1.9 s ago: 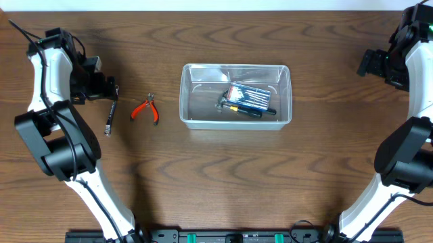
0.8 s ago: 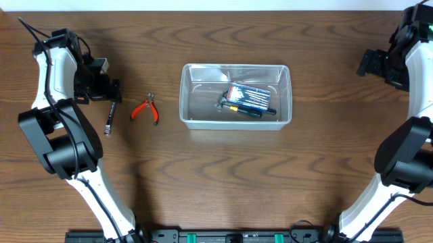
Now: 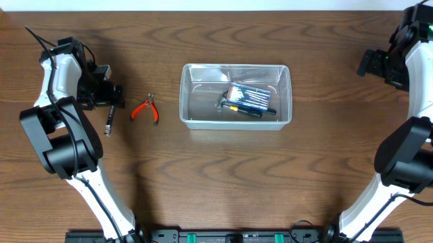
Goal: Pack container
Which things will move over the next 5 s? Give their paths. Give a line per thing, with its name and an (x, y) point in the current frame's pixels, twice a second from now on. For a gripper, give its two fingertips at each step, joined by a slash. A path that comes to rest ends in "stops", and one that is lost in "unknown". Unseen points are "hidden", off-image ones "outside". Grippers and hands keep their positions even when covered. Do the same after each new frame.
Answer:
robot's left gripper: (94, 108)/(123, 107) (97, 113)/(125, 111) (97, 113)/(123, 111) (97, 114)/(123, 112) (97, 115)/(123, 114) (100, 115)/(120, 114) (103, 115)/(117, 114) (106, 115)/(114, 115) (109, 115)/(112, 115) stops

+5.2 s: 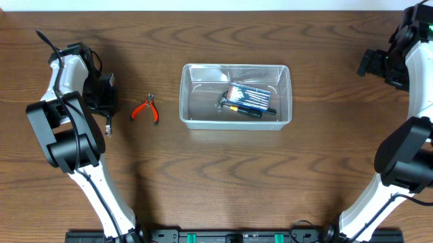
silver wrench: (110, 110) (108, 106) (106, 85) (142, 58) (203, 62) (218, 81) (224, 93) (226, 100) (230, 106) (233, 108) (233, 109)
robot's left gripper: (110, 115)/(111, 115) (107, 110)/(108, 110) (107, 86)/(108, 86) (153, 46)/(153, 47) (207, 60)/(207, 61) (218, 80)/(219, 81) (226, 92)/(226, 92) (225, 103)/(226, 103) (223, 103)/(227, 107) (221, 101)/(225, 104) (189, 63)/(204, 71)

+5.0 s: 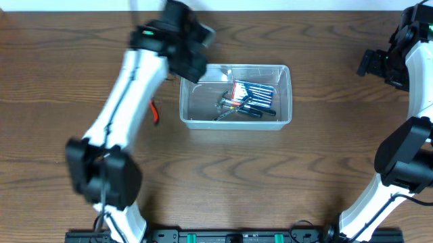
robot's left gripper: (182, 60)/(201, 69) (124, 78)/(157, 76) (122, 89)/(154, 79) (141, 96)/(171, 86) (140, 106)/(169, 96) (142, 109)/(171, 101) (145, 118)/(174, 110) (144, 113)/(172, 106) (148, 111)/(168, 107) (151, 110)/(165, 106) (154, 109)/(162, 107)

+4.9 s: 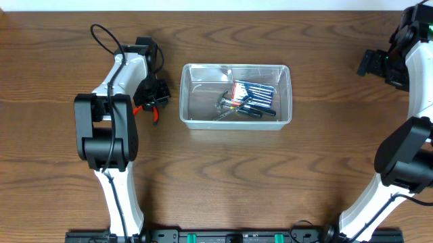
red-handled pliers: (146, 109) (147, 109) (148, 108) (146, 101) (143, 94) (141, 88) hidden hidden hidden (211, 96) (211, 102)
robot's left gripper: (154, 109)/(162, 107) (155, 109)/(160, 107) (157, 108)/(159, 108) (157, 108)/(158, 108) (157, 108)/(158, 108) (150, 84)/(150, 84) (156, 59)/(156, 59) (210, 58)/(211, 58) (221, 74)/(221, 74) (220, 92)/(221, 92) (220, 98)/(221, 98)

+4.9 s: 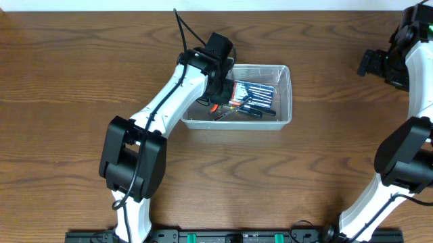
robot's left gripper: (220, 97)/(221, 97) (220, 102)/(220, 102) (220, 102)/(221, 102) (219, 104)/(220, 104) (215, 102)/(226, 105) (208, 97)/(225, 101) (197, 73)/(217, 76) (152, 50)/(181, 49) (115, 54)/(149, 48) (73, 61)/(107, 48) (34, 76)/(66, 56)

